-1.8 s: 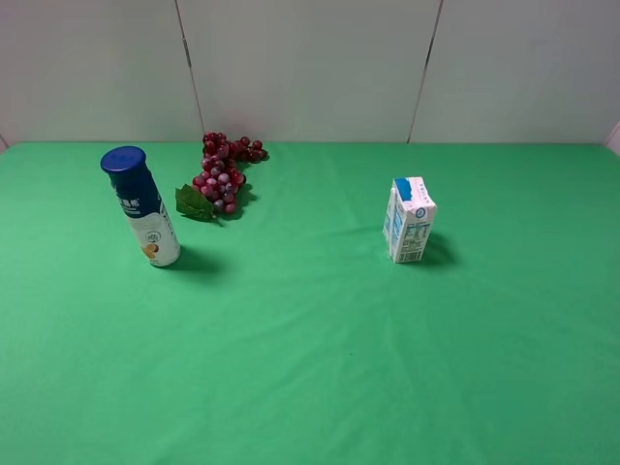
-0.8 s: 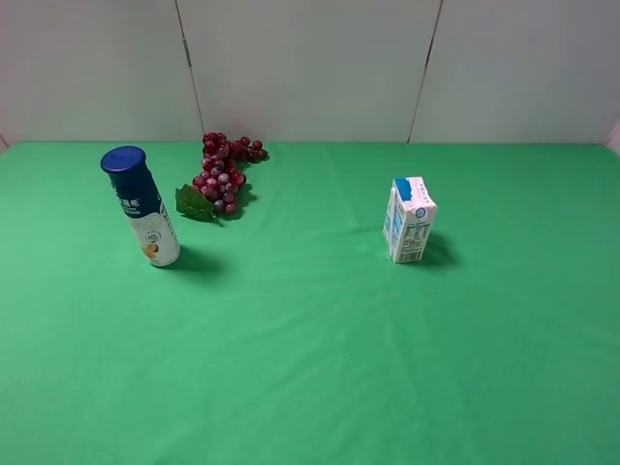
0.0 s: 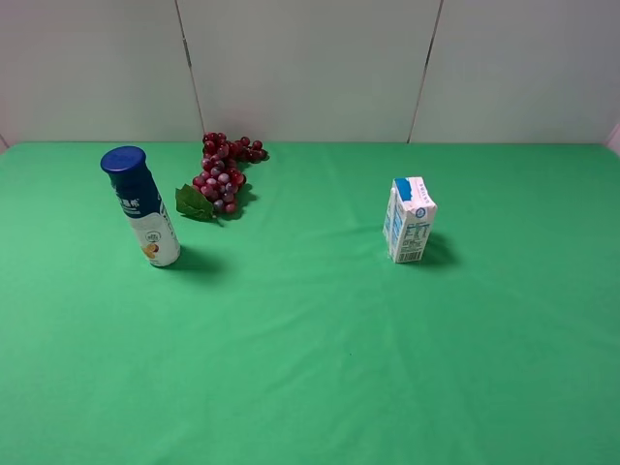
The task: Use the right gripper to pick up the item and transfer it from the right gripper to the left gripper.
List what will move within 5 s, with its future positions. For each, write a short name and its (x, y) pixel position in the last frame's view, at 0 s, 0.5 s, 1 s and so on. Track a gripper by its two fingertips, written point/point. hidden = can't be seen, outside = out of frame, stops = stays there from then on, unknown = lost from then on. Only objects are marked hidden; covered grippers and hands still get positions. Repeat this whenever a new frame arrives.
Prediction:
white and blue milk carton: (409, 220) (409, 220) (409, 220) (409, 220) (409, 220) (409, 220) (409, 220) (409, 220) (409, 219) (411, 216) (411, 191)
right gripper: outside outside outside (469, 151)/(553, 127) (416, 175)/(490, 154) (391, 193)/(460, 173) (386, 209)/(452, 188) (381, 225)/(443, 202) (389, 224)/(435, 203) (397, 218)/(430, 198) (396, 192)/(432, 172)

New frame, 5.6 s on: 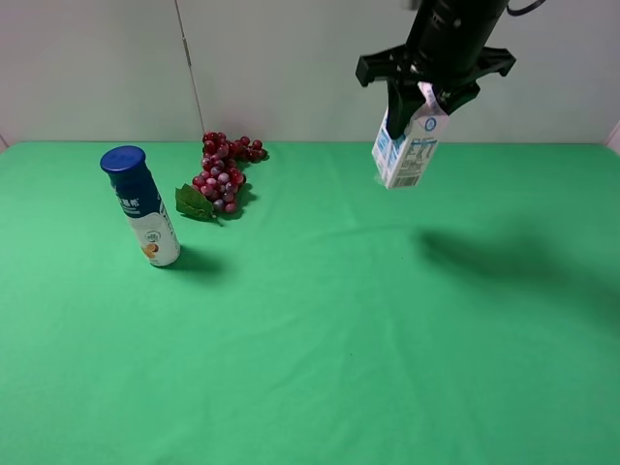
white and blue milk carton: (410, 135) (401, 120) (385, 144) (358, 160) (328, 155) (312, 155) (307, 159) (303, 144) (297, 120) (276, 118) (253, 120)
left gripper: outside outside outside outside outside outside (111, 177)/(89, 217) (140, 162)/(125, 202) (171, 127)/(168, 173) (173, 102)/(175, 156) (193, 114)/(189, 164)
right gripper: (393, 135)/(436, 113) (387, 120)/(427, 104) (374, 147)/(405, 133) (354, 165)/(374, 152) (330, 161)/(342, 154) (317, 163)/(325, 158) (315, 165)/(321, 161) (316, 147)/(319, 152) (313, 120)/(317, 135) (292, 116)/(297, 133) (266, 118)/(273, 136)

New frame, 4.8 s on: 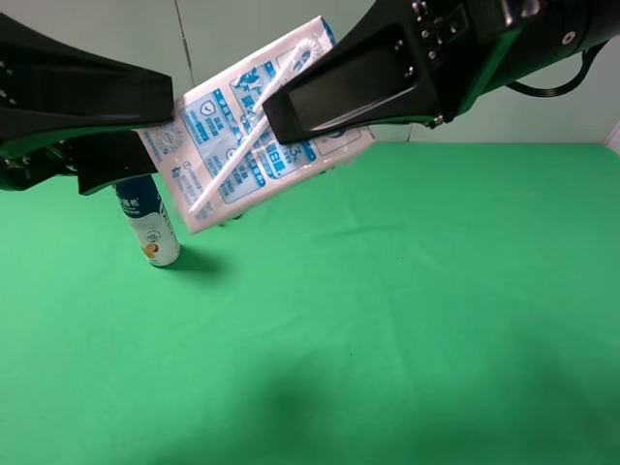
white and blue milk carton: (256, 125) (260, 125) (271, 135) (275, 140) (276, 153) (278, 175) stops
left gripper: (171, 100)/(174, 154) (231, 126)/(221, 172) (269, 146)/(256, 176) (275, 154)/(263, 174) (275, 163)/(264, 182) (276, 179)/(264, 194) stops
right gripper: (272, 123)/(279, 139) (270, 124)/(277, 140) (277, 134)/(284, 149) (280, 139)/(287, 152) (271, 126)/(290, 142) (254, 103)/(295, 123) (311, 91)/(359, 86) (419, 94)/(461, 77) outside outside outside

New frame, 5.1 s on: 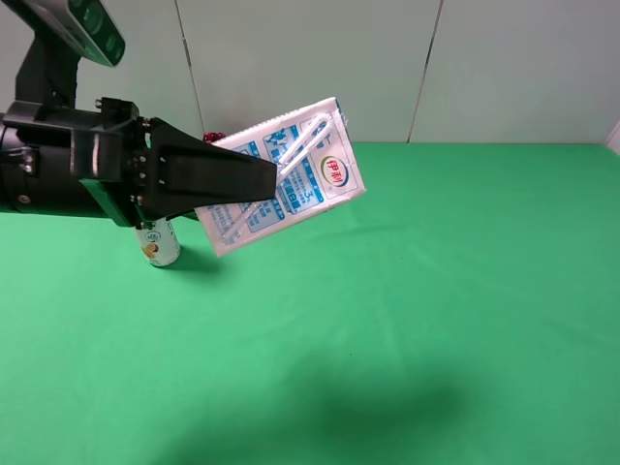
white and blue milk carton: (278, 177) (278, 175) (271, 128) (263, 81) (236, 62) (188, 73) (115, 74) (66, 74) (38, 126) (32, 173) (32, 209)
left gripper: (275, 180)/(263, 196) (275, 178)/(263, 194) (273, 131)/(260, 145) (271, 83)/(257, 95) (249, 64)/(232, 72) (204, 76)/(185, 77) (133, 78)/(110, 78) (87, 78)/(61, 78) (56, 131)/(27, 128) (54, 176)/(19, 169) (63, 208)/(22, 199)

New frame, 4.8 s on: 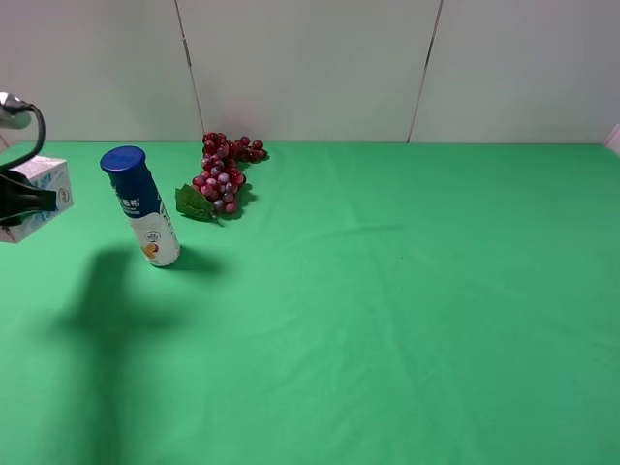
white and blue milk carton: (29, 200) (33, 219) (40, 236) (49, 253) stops
left gripper: (55, 201)/(17, 192) (67, 213)/(26, 205) (70, 215)/(18, 209) (68, 212)/(0, 209) (63, 198)/(0, 196) (56, 174)/(0, 171) (31, 130)/(0, 132) outside outside outside outside

